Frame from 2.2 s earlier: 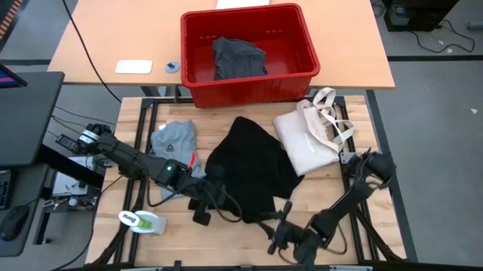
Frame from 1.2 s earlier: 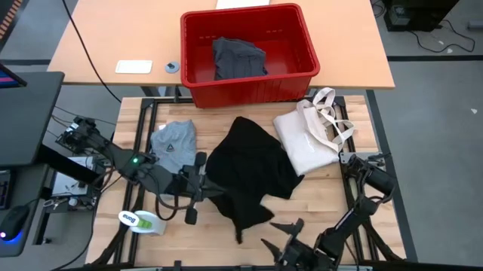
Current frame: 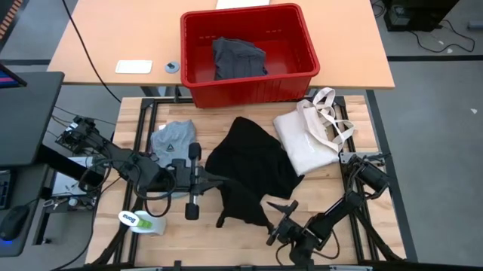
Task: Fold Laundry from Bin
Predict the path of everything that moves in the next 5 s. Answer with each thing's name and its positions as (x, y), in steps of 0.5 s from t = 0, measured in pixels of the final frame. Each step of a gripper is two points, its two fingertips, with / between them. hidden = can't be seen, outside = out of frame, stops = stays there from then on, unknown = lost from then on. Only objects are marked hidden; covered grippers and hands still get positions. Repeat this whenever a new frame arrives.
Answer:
black t-shirt: (250, 170) (250, 170) (250, 172) (251, 212) (252, 213) (253, 212) (253, 212) (252, 221) (246, 209) (247, 165) (257, 135)
robot's left gripper: (229, 180)/(229, 181) (229, 180)/(229, 180) (225, 188)/(225, 188) (193, 238)/(192, 239) (200, 258)/(199, 258) (210, 269)/outside (211, 260)/(211, 260) (190, 247)/(190, 247) (166, 194)/(166, 195) (149, 99)/(149, 100) (162, 51)/(162, 51)
robot's right gripper: (259, 213)/(267, 202) (246, 212)/(253, 199) (255, 217)/(256, 217) (277, 247)/(277, 246) (283, 267)/(283, 266) (287, 267)/(287, 266) (275, 257)/(275, 256) (289, 247)/(288, 246) (286, 218)/(286, 217) (292, 139)/(292, 137) (303, 97)/(304, 96)

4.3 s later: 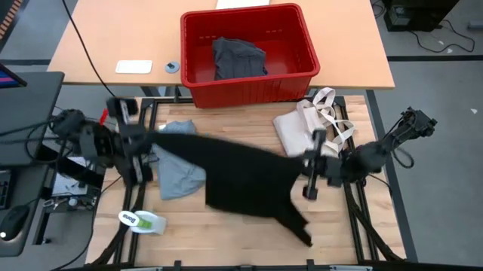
black t-shirt: (243, 177) (253, 147) (263, 117) (269, 102) (259, 147) (260, 191) (265, 212) (268, 209) stops
robot's left gripper: (158, 136)/(158, 136) (156, 72)/(157, 73) (171, 17)/(171, 17) (194, 24)/(194, 24) (208, 110)/(208, 110) (196, 203)/(195, 203) (201, 245)/(201, 245) (221, 234)/(221, 234) (241, 211)/(233, 222) (245, 185)/(236, 199) (249, 176)/(242, 189)
robot's right gripper: (282, 162)/(282, 160) (295, 115)/(295, 114) (313, 78)/(314, 77) (309, 76)/(310, 75) (282, 151)/(282, 150) (282, 229)/(281, 228) outside (288, 269)/(288, 267) (302, 259)/(306, 249) (292, 215)/(297, 206) (277, 182)/(283, 174)

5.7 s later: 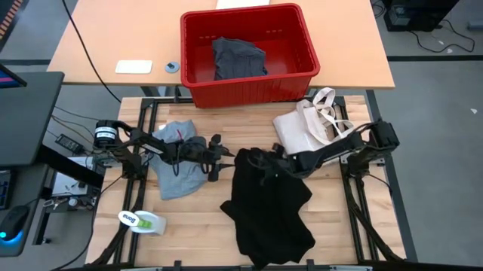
black t-shirt: (269, 210) (269, 210) (264, 208) (261, 206) (258, 203) (254, 195) (243, 178) (240, 169) (242, 172) (245, 182) (247, 190)
robot's left gripper: (234, 157)/(234, 166) (233, 159)/(233, 167) (234, 157)/(234, 166) (229, 152)/(230, 161) (224, 151)/(225, 159) (213, 137)/(217, 144) (210, 124)/(214, 132) (221, 146)/(223, 153) (218, 141)/(220, 147) (217, 141)/(220, 147) (224, 146)/(225, 154)
robot's right gripper: (257, 168)/(261, 159) (259, 171)/(261, 163) (246, 175)/(248, 167) (247, 167)/(248, 158) (252, 188)/(254, 179) (261, 204)/(261, 195) (267, 198)/(268, 189) (240, 186)/(241, 176) (244, 219)/(242, 210) (271, 250)/(268, 242) (264, 230)/(263, 222)

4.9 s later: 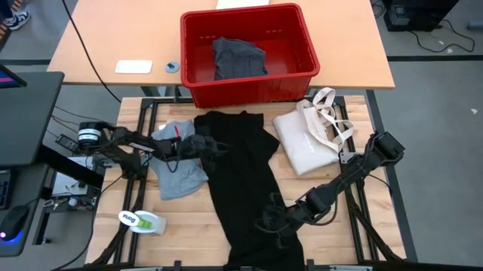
black t-shirt: (247, 190) (247, 190) (247, 190) (247, 190) (247, 190) (247, 190) (246, 189) (245, 184) (244, 181) stops
robot's left gripper: (223, 144)/(224, 151) (228, 189)/(226, 198) (224, 240)/(220, 248) (229, 248)/(224, 253) (228, 260)/(222, 264) (232, 261)/(227, 265) (236, 260)/(236, 260) (250, 230)/(250, 231) (251, 198)/(251, 198) (233, 187)/(233, 187) (231, 181)/(231, 182)
robot's right gripper: (262, 230)/(261, 222) (269, 234)/(269, 227) (271, 227)/(273, 220) (272, 225)/(274, 218) (272, 225)/(273, 218) (272, 225)/(273, 218) (269, 239)/(269, 232) (278, 255)/(277, 246) (281, 247)/(280, 239) (276, 247)/(274, 240) (274, 248)/(272, 234)

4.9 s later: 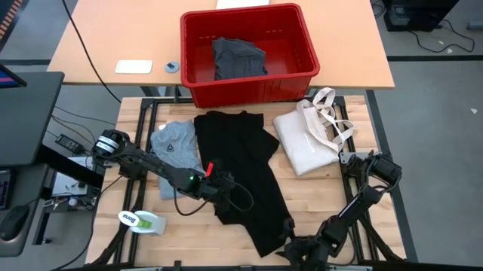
black t-shirt: (244, 179) (244, 180) (245, 182) (249, 191) (254, 201) (255, 202) (252, 195) (251, 190) (249, 184) (249, 179) (248, 178)
robot's left gripper: (231, 181)/(231, 182) (231, 185)/(231, 185) (235, 207)/(235, 207) (228, 236)/(228, 236) (223, 261)/(223, 261) (227, 254)/(227, 254) (222, 217)/(222, 217) (217, 187)/(217, 187) (203, 158)/(203, 158) (202, 146)/(202, 146) (204, 142)/(207, 153)
robot's right gripper: (275, 252)/(272, 239) (271, 243)/(270, 235) (278, 245)/(278, 245) (294, 242)/(294, 241) outside (299, 247)/(299, 246) (279, 213)/(279, 212) (266, 182)/(266, 182) (262, 155)/(262, 154) (264, 147)/(264, 144) (263, 145)/(263, 134)

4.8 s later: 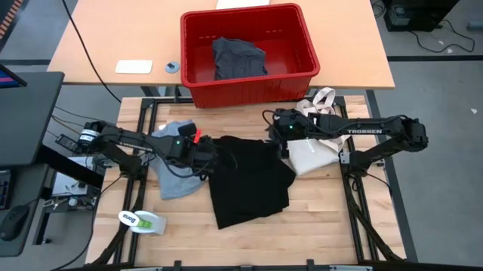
black t-shirt: (248, 178) (248, 178) (248, 178) (247, 181) (244, 194) (246, 194) (244, 193) (245, 201) (255, 213) (264, 216) (268, 214)
robot's left gripper: (200, 141)/(202, 148) (224, 185)/(222, 195) (231, 213)/(227, 225) (228, 216)/(225, 228) (229, 234)/(229, 235) (228, 219)/(228, 220) (226, 213)/(226, 214) (220, 221)/(220, 223) (220, 236)/(220, 238) (232, 227)/(231, 230) (246, 202)/(245, 205)
robot's right gripper: (265, 142)/(265, 133) (265, 174)/(263, 163) (271, 199)/(272, 189) (262, 216)/(262, 205) (259, 230)/(259, 220) (256, 240)/(255, 227) (262, 230)/(263, 214) (271, 226)/(271, 225) (286, 243)/(286, 242) (296, 255)/(295, 253) (299, 258)/(298, 257)

